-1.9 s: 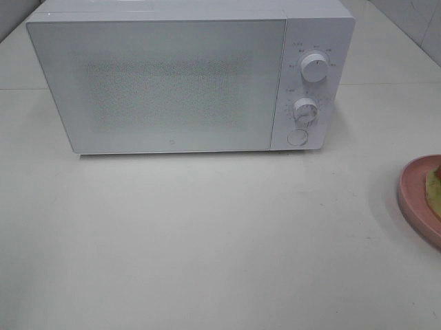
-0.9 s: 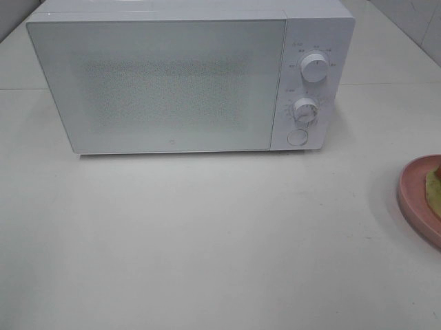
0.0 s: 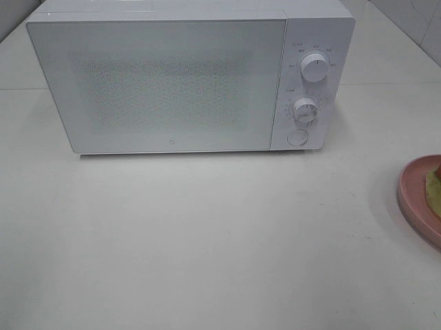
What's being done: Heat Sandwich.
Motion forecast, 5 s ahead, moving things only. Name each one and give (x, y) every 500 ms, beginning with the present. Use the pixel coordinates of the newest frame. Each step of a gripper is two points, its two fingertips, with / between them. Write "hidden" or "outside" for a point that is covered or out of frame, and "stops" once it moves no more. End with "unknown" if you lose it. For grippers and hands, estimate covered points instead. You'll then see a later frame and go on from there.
black robot gripper: outside outside (431, 87)/(433, 74) (385, 88)/(387, 77) (346, 95)/(348, 84) (333, 120)/(335, 110) (319, 145)/(323, 136) (311, 159)/(315, 151) (311, 153)/(316, 145) (329, 144)/(333, 138) (336, 157)/(338, 149)

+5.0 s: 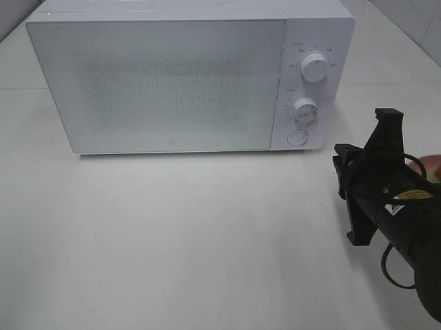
white microwave door: (165, 87) (165, 87) (165, 87) (165, 87) (165, 87) (165, 87) (164, 93) (138, 128) (114, 149) (107, 153) (107, 153)
black robot gripper: (336, 157)/(338, 149) (334, 162)/(336, 156) (318, 173)/(320, 167) (302, 155)/(303, 149) (299, 141)/(300, 136) (296, 140)/(296, 135) (292, 139)/(293, 135) (291, 139)/(292, 134) (291, 139)/(292, 134) (293, 140)/(294, 134) (299, 149)/(299, 144)

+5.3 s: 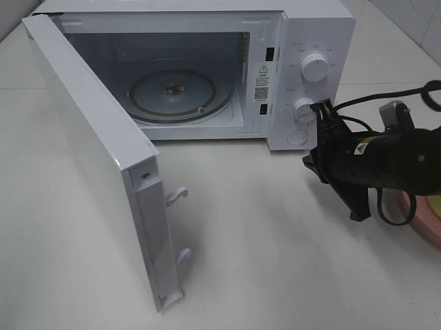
pink plate with sandwich: (438, 201) (438, 201) (438, 201) (438, 201) (438, 201) (438, 201) (438, 201) (438, 201) (438, 201) (439, 199) (440, 192)
black robot gripper: (305, 163)/(305, 158) (321, 191)/(323, 182) (338, 220)/(342, 206) (396, 189)/(418, 172) (400, 197)/(429, 180) (389, 217)/(422, 196) (384, 228)/(420, 203) (389, 233)/(420, 211) (408, 229)/(419, 216) (417, 227)/(423, 218) (425, 227)/(430, 218)

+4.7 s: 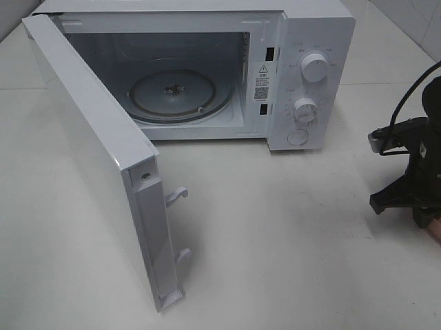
pink plate with sandwich: (440, 197) (440, 189) (440, 186) (438, 185) (434, 185) (419, 189) (402, 191) (380, 186) (348, 170) (295, 157) (274, 155)
black robot gripper: (421, 228)/(427, 219) (427, 226)/(433, 218) (427, 227)/(432, 219) (423, 224)/(429, 217) (418, 222)/(423, 215) (404, 223)/(409, 217) (389, 223)/(395, 216) (376, 219)/(382, 212) (356, 206)/(360, 198) (322, 196)/(326, 186) (311, 190)/(315, 180)

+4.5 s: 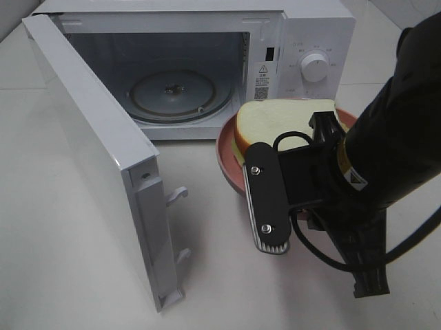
pink plate with sandwich: (295, 157) (274, 155) (252, 153) (231, 151) (212, 143) (188, 127) (170, 117) (163, 112) (160, 105) (161, 94) (162, 84)
black robot gripper: (322, 196)/(326, 186) (311, 190)/(315, 180) (300, 184)/(303, 174) (289, 177)/(292, 168) (270, 166)/(273, 157) (239, 149)/(242, 140) (213, 139)/(216, 130) (200, 133)/(203, 124) (190, 126)/(193, 118) (186, 118)/(188, 110) (182, 111)/(184, 102)

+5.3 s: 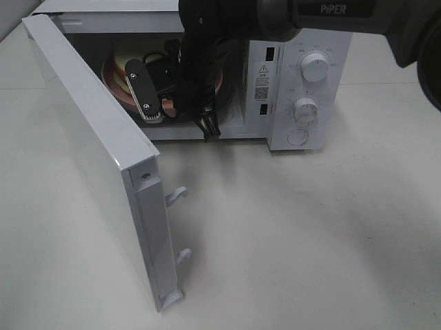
pink plate with sandwich: (162, 78) (165, 81) (168, 85) (170, 88) stops
black robot gripper: (180, 106)/(182, 98) (182, 108)/(184, 100) (184, 110)/(186, 103) (188, 118)/(184, 90) (192, 122)/(187, 77) (204, 129)/(198, 72) (224, 143)/(221, 75) (255, 160)/(261, 82) (294, 188)/(309, 108) (348, 226)/(370, 147) (382, 249)/(409, 172)

